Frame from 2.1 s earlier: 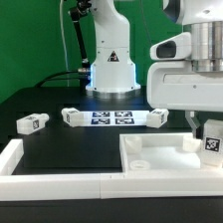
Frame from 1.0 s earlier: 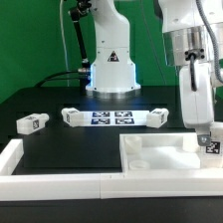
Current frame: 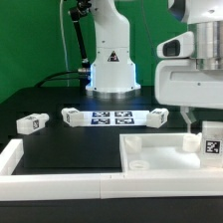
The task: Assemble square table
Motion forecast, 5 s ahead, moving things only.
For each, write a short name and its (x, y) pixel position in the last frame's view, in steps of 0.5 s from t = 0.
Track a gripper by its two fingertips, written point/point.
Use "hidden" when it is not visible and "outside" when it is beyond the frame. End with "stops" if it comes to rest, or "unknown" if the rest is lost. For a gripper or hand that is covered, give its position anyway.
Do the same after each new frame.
white table leg: (213, 145) (213, 145) (212, 145) (212, 145) (212, 146) (212, 146) (212, 146) (212, 146) (211, 146) (211, 146) (208, 145)
gripper: (200, 133)/outside (192, 137)/outside (202, 137)/(219, 140) (208, 136)/(211, 141) (212, 135)/(210, 141) (211, 130)/outside (199, 134)/outside (195, 135)/outside (203, 135)/(221, 137) (212, 133)/(216, 140) (213, 133)/(210, 141)

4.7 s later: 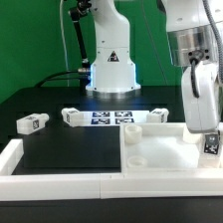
white square tabletop: (172, 147) (168, 152) stops
white table leg: (210, 146) (206, 145) stops
gripper: (215, 133)/(214, 141) (214, 131)/(210, 144) (221, 94)/(217, 106) (219, 100)/(215, 113) (201, 91)/(199, 101) (196, 90)/(209, 98) (167, 98)/(190, 102) (162, 101)/(191, 102) (139, 108)/(167, 109) (137, 106)/(163, 109) (139, 107)/(163, 111)

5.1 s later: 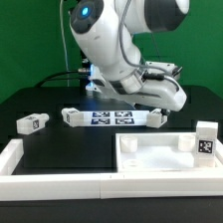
white table leg: (158, 118) (157, 118) (156, 118) (154, 117) (150, 99) (149, 87) (149, 77) (145, 83) (142, 96) (134, 109) (129, 119)
gripper: (140, 107)/(164, 112) (145, 114)/(166, 118) (148, 115)/(161, 118) (149, 116)/(158, 118) (143, 103)/(154, 104) (144, 93)/(156, 93) (138, 71)/(154, 70) (147, 74)/(163, 73) (132, 87)/(150, 85) (126, 100)/(144, 100) (122, 119)/(141, 120)

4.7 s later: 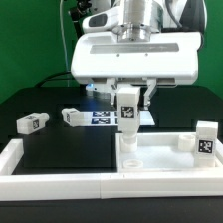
white table leg: (129, 114) (130, 123) (130, 132) (134, 138) (137, 141) (140, 142) (140, 142) (140, 142) (140, 142) (140, 142) (138, 142)
gripper: (118, 109)/(137, 110) (124, 123)/(142, 124) (121, 126)/(139, 128) (126, 131)/(145, 132) (129, 134)/(147, 136) (121, 134)/(155, 137) (117, 134)/(159, 137) (116, 134)/(158, 136) (117, 134)/(159, 136) (115, 135)/(157, 137) (128, 135)/(144, 137)

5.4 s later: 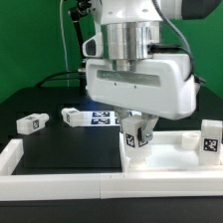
gripper: (129, 135)/(142, 139) (138, 136)/(139, 141) (136, 132)/(153, 138) (126, 132)/(161, 137) (118, 136)/(160, 137) (129, 136)/(147, 138) (132, 133)/(141, 138) (141, 134)/(138, 139) (136, 131)/(150, 139) (124, 133)/(156, 140) (125, 136)/(154, 139)

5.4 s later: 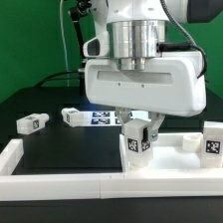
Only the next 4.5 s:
gripper: (132, 136)/(146, 139) (141, 136)/(141, 141) (142, 137)/(146, 142) (131, 136)/(157, 142) (115, 140)/(156, 142) (127, 140)/(143, 142) (129, 139)/(136, 145) (138, 140)/(132, 146) (143, 136)/(162, 148) (115, 140)/(153, 146)

